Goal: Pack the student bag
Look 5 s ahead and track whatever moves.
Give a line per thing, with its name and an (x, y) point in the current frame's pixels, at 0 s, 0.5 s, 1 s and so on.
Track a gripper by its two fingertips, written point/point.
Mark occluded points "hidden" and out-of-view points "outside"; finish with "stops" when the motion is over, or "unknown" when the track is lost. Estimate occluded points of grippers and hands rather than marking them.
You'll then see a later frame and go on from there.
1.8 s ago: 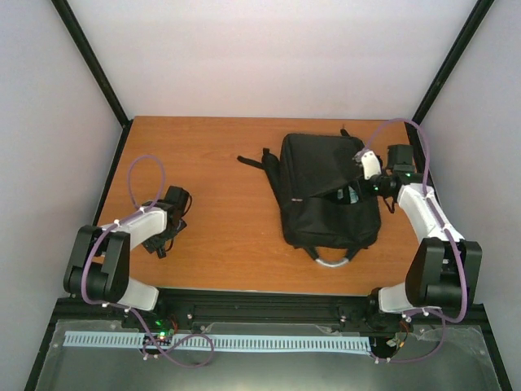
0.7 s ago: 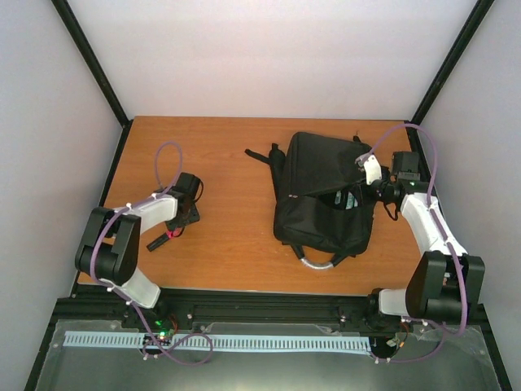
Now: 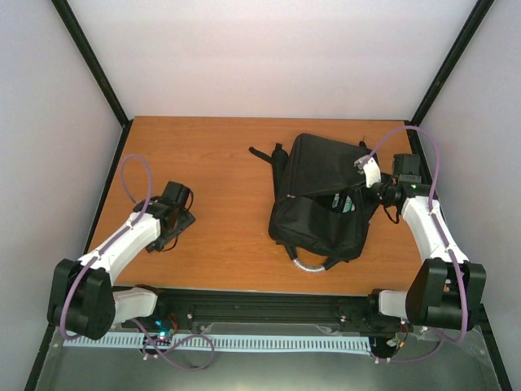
black highlighter with pink cap: hidden hidden (164, 232) (170, 226) (193, 227) (254, 213) (320, 213) (329, 216) (328, 210) stops
robot's left gripper: (160, 240)/(183, 220) (162, 253)/(181, 229) (157, 247)/(173, 225) (168, 227)/(176, 219) (191, 226)/(197, 223) (255, 209)/(261, 207) (322, 210)/(328, 211) (328, 212)/(334, 213) (317, 205)/(334, 206) (311, 227)/(311, 228) (324, 231)/(324, 231)

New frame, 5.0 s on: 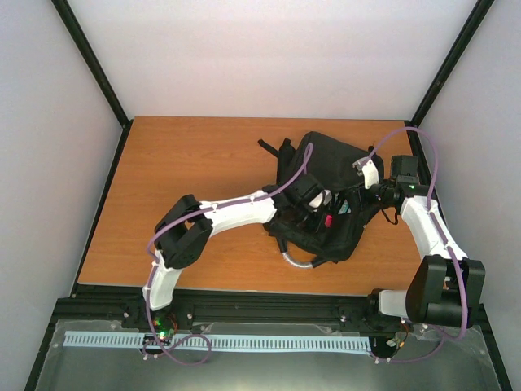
black backpack: (323, 195) (330, 194) (330, 193) (331, 193) (331, 192) (330, 192) (322, 192) (284, 194) (282, 198) stops
black highlighter with pink cap: (331, 212) hidden hidden (335, 195) hidden hidden hidden hidden hidden hidden hidden
robot's left gripper: (325, 231)/(325, 231) (329, 211)/(329, 211) (329, 193)/(329, 193) (314, 198)/(323, 199) (265, 183)/(288, 189) (268, 191)/(281, 189) (268, 194)/(268, 194) (243, 222)/(243, 222) (220, 225)/(243, 219) (226, 206)/(242, 199) (238, 207)/(247, 203)
robot's right gripper: (344, 192)/(344, 192) (346, 190)/(346, 190) (345, 191)/(345, 191) (344, 193)/(345, 193) (339, 191)/(348, 186) (341, 181)/(347, 178) (319, 192)/(325, 189) (285, 189)/(289, 186) (293, 170)/(298, 165) (297, 167)/(321, 142) (275, 201)/(283, 185)

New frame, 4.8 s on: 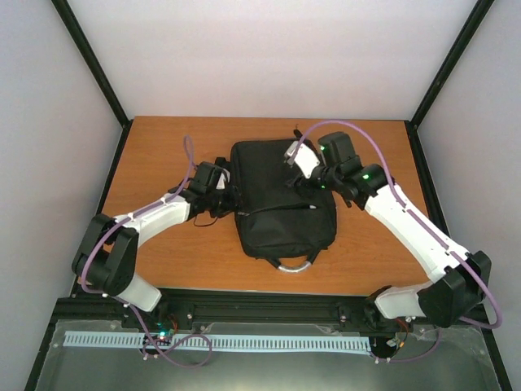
robot's left gripper: (238, 207)/(247, 202) (229, 220)/(243, 212) (232, 225)/(243, 219) (238, 222)/(242, 219) (236, 213)/(237, 212) (232, 228)/(241, 222) (246, 222)/(247, 221) stops
robot's right gripper: (286, 185)/(299, 168) (265, 210)/(271, 198) (258, 209)/(263, 200) (245, 210)/(249, 202) (244, 210)/(248, 202) (244, 209)/(249, 201) (247, 211)/(251, 204) (244, 213)/(250, 204) (247, 213)/(251, 204) (246, 218)/(249, 210) (250, 212)/(253, 205)

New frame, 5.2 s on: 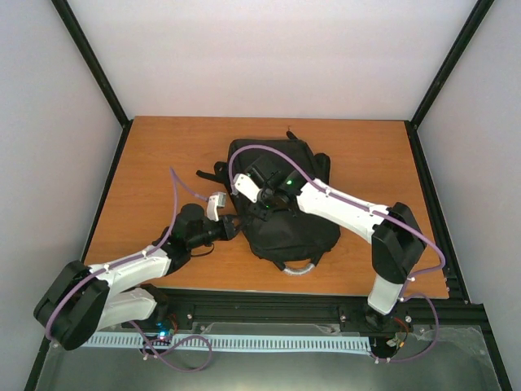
robot's right gripper: (252, 207)/(255, 202) (252, 208)/(252, 207) (259, 204)/(262, 201) (253, 214)/(259, 210) (252, 213)/(255, 211) (249, 211)/(249, 211) (255, 208)/(255, 208) (270, 207)/(270, 207) (254, 208)/(259, 205) (250, 213)/(255, 210) (249, 215)/(250, 214)

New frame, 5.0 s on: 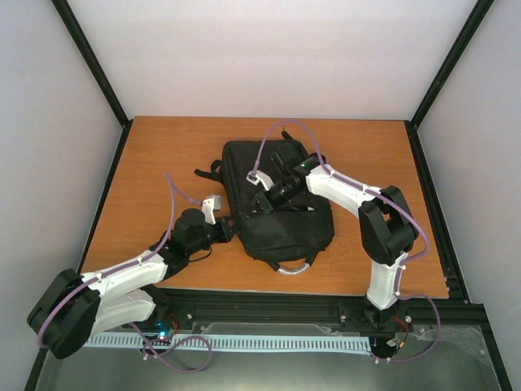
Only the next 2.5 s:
robot's left gripper: (240, 219)/(240, 219) (238, 217)/(238, 217) (234, 220)/(234, 220) (231, 220)/(237, 219) (201, 170)/(233, 169) (175, 175)/(209, 179)
robot's right gripper: (249, 215)/(249, 214) (265, 208)/(265, 208) (305, 199)/(305, 199) (320, 196)/(325, 197) (338, 157)/(357, 149) (357, 154)/(390, 150)

